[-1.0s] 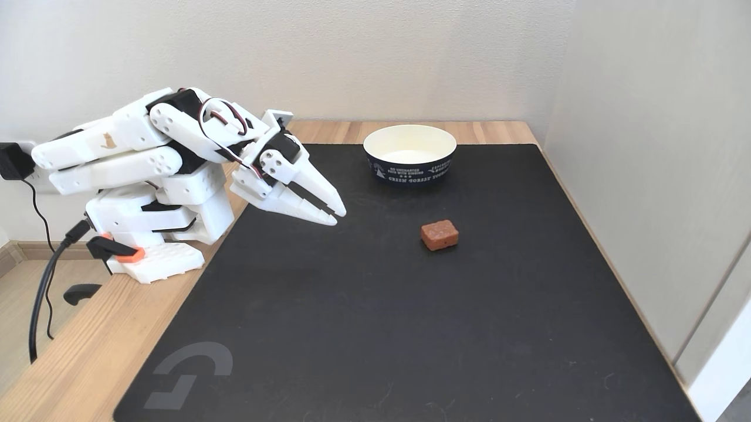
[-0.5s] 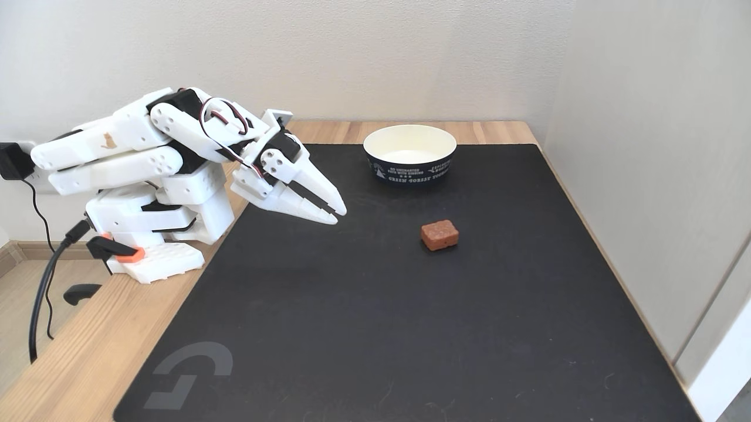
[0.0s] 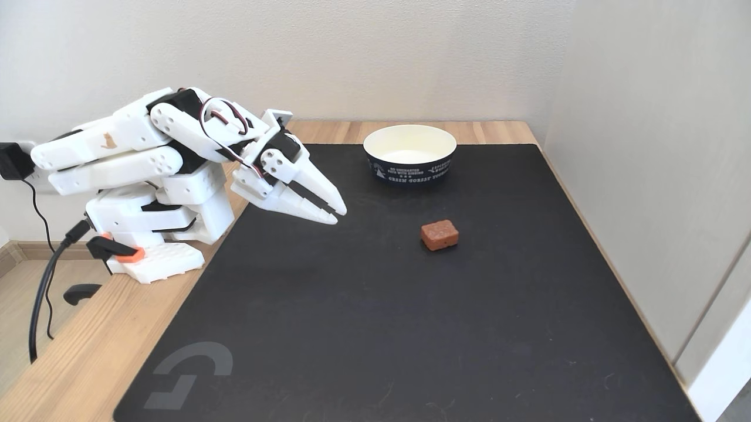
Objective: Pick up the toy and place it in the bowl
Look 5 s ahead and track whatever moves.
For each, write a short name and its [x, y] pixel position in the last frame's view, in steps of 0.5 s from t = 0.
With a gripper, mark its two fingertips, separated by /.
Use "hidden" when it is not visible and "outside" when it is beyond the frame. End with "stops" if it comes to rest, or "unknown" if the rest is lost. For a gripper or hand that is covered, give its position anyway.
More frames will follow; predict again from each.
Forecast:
brown toy block: [439, 234] [439, 234] [439, 234] [439, 234] [439, 234] [439, 234] [439, 234] [439, 234] [432, 237] [425, 172] [420, 123]
gripper: [338, 220]/[340, 218] [340, 221]/[363, 193] [333, 227]/[358, 201] [328, 179]/[359, 155] [417, 198]/[459, 184] [400, 225]/[438, 220] [413, 234]/[453, 226] [412, 252]/[451, 245] [415, 251]/[423, 249] [454, 153]/[461, 148] [407, 138]/[412, 134]

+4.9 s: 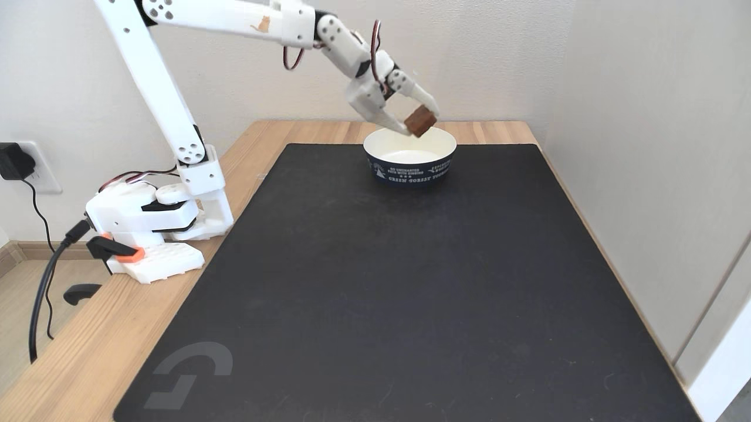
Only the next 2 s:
brown toy block: [420, 121] [421, 134] [422, 147] [422, 157] [422, 157]
gripper: [413, 134]/[418, 130] [403, 132]/[414, 122] [410, 113]/[410, 112] [355, 186]/[355, 186] [333, 223]/[334, 223]

